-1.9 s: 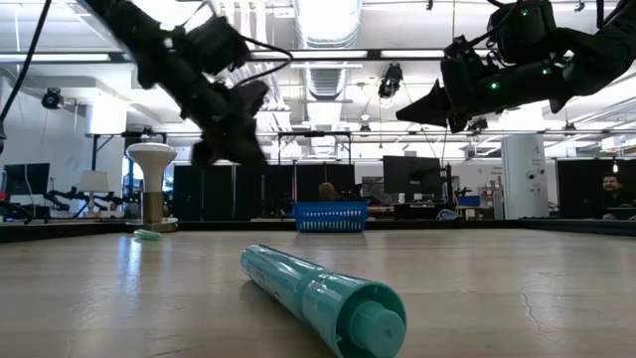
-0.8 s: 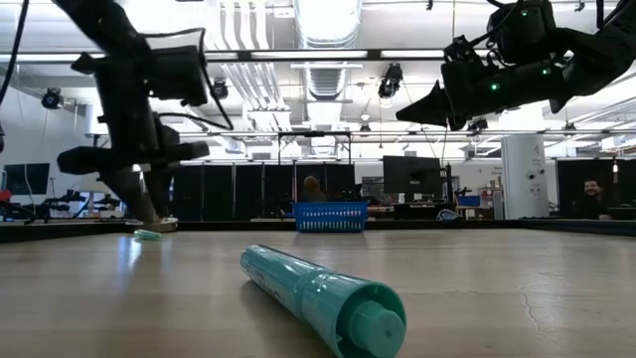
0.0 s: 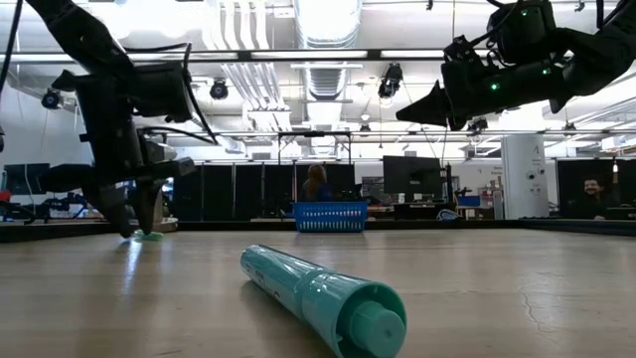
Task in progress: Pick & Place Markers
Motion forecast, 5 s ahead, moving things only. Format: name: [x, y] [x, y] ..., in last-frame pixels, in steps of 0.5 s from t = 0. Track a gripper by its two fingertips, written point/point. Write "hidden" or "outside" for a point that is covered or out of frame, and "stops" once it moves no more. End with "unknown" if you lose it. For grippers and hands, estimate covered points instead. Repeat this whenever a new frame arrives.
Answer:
light green marker: [148, 235] [148, 235] [148, 235] [146, 236] [139, 236] [135, 236] [133, 238] [107, 235] hidden hidden hidden
robot's left gripper: [125, 230]/[143, 228] [162, 202]/[170, 201] [152, 213]/[147, 216] [152, 231]/[143, 237] [146, 234]/[142, 237] [149, 232]/[147, 232] [140, 236]/[138, 237] [120, 233]/[120, 233] [81, 176]/[81, 175] outside outside

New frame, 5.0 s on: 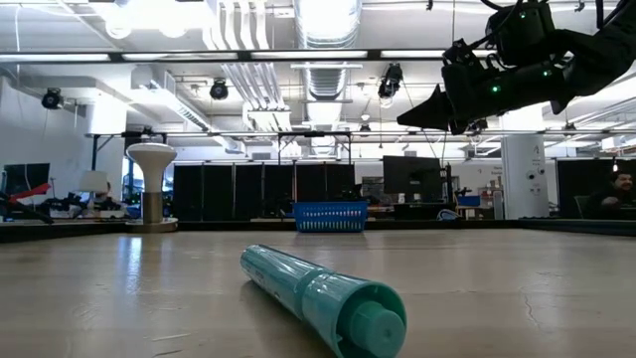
teal Sharpie highlighter: [320, 297] [320, 297] [320, 297] [320, 297] [325, 295] [341, 281] [327, 244] [321, 113] [312, 73] [307, 67] [307, 72]
robot's left gripper: outside outside [106, 98]/[106, 98] [215, 141]/[201, 133] [274, 214]/[252, 215] [255, 248]/[232, 252] [218, 268]/[201, 272] [253, 192]/[247, 189] [296, 113]/[296, 110] [301, 102]/[301, 98] [300, 108]/[300, 105]
robot's right gripper: [396, 122]/[397, 122] [397, 122]/[397, 122] [395, 114]/[395, 114] [395, 113]/[395, 113] [396, 117]/[396, 117] [398, 120]/[398, 120] [400, 123]/[400, 123] [401, 124]/[401, 125] [391, 72]/[390, 76] [338, 52]/[337, 68] [306, 32]/[305, 49]

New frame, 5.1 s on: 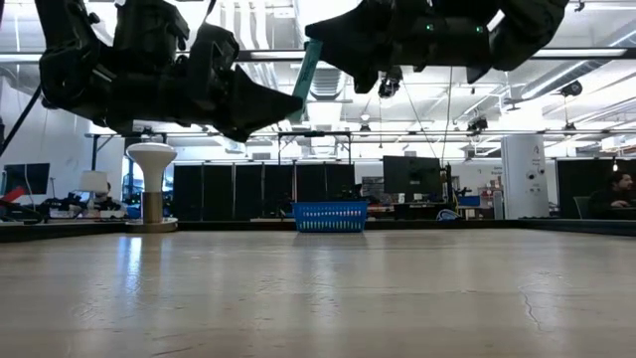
teal Sharpie highlighter: [307, 74] [307, 76] [319, 97] [333, 149] [345, 193] hidden hidden hidden hidden hidden hidden
robot's left gripper: [300, 109]/[300, 106] [300, 114]/[300, 109] [275, 139]/[276, 135] [246, 132]/[246, 131] [233, 125]/[233, 125] [232, 127]/[232, 127] [230, 129]/[230, 129] [230, 129]/[230, 129] [229, 132]/[229, 132] [224, 139]/[224, 139] [219, 138]/[219, 138]
robot's right gripper: [307, 32]/[305, 46] [307, 38]/[307, 43] [313, 67]/[314, 70] [317, 138]/[319, 138] [324, 185]/[325, 184] [322, 191]/[324, 188] [318, 198]/[318, 198] [319, 204]/[319, 204] [295, 185]/[295, 185] [326, 165]/[326, 165] [396, 127]/[396, 127]

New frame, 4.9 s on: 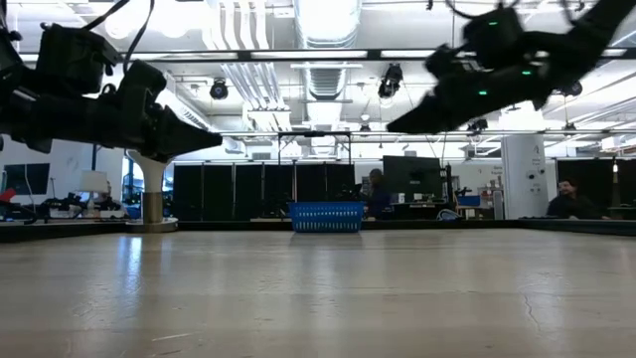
robot's left gripper: [220, 141]/[220, 141] [217, 135]/[217, 135] [206, 127]/[206, 127] [191, 115]/[191, 115] [174, 107]/[174, 107] stops
robot's right gripper: [380, 130]/[380, 130] [446, 117]/[446, 117] [463, 109]/[463, 109] [472, 107]/[472, 107] [484, 100]/[484, 100] [484, 100]/[484, 100] [484, 99]/[484, 99] [483, 104]/[483, 104] [481, 110]/[481, 110] stops

